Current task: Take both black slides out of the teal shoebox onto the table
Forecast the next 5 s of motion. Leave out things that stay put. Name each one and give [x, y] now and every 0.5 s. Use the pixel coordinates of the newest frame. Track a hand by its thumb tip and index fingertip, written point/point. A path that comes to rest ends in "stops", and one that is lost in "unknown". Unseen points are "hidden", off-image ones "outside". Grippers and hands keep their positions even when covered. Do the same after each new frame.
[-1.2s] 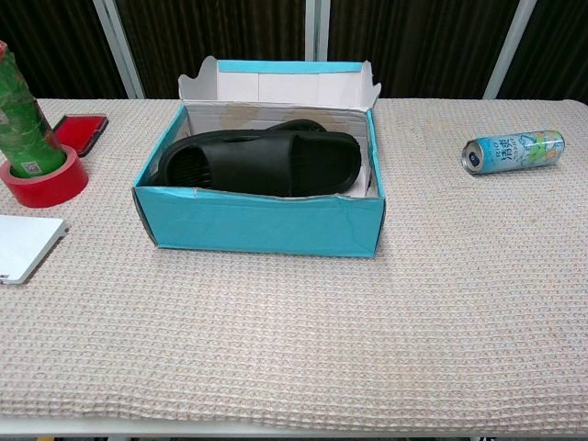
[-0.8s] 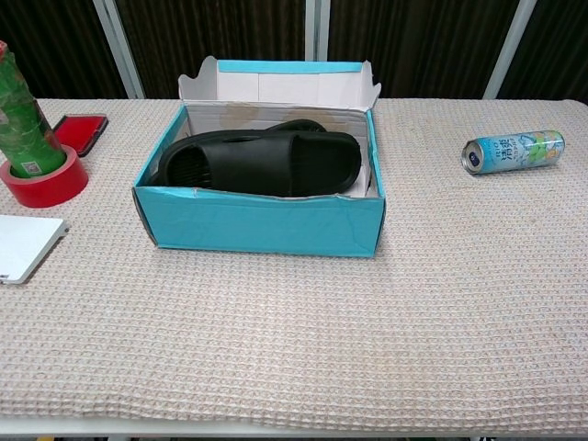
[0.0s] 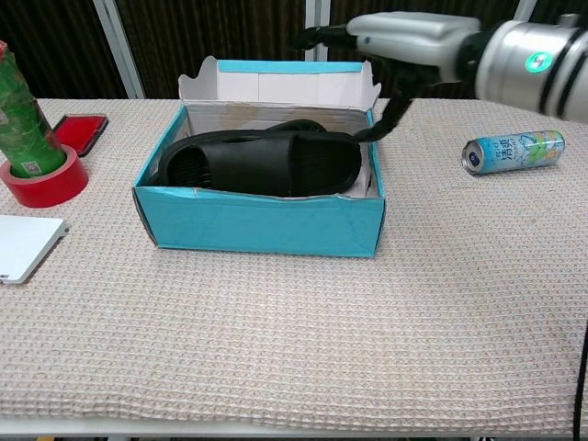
black slide sandal: [260, 165] [257, 166] [252, 138] [312, 76] [471, 100] [515, 180] [501, 198] stops
black slide sandal: [243, 163] [242, 162] [249, 166] [261, 172] stops
teal shoebox: [263, 167] [263, 167] [270, 169] [280, 172] stops
left robot hand: outside outside outside outside outside outside outside [186, 112]/[225, 43] [257, 186]/[289, 123] [242, 190]/[275, 129] [242, 196]/[276, 144]
right robot hand: [355, 137]/[294, 46] [288, 159]/[231, 91] [270, 127]/[216, 82] [331, 67]/[287, 25] [494, 92]/[447, 58] [557, 160]/[501, 100] outside outside outside outside outside

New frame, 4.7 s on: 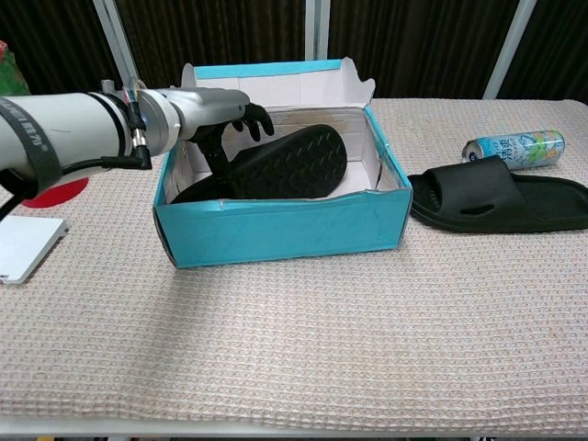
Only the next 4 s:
black slide sandal: [261, 173] [262, 175] [255, 153] [137, 75] [34, 104] [19, 170] [42, 210] [47, 244] [51, 265]
teal shoebox: [280, 172] [278, 173] [262, 165] [264, 173] stops
left robot hand: [235, 194]/[272, 134] [246, 197]/[279, 150] [254, 158]/[277, 119] outside outside outside [17, 152]/[25, 124] outside outside

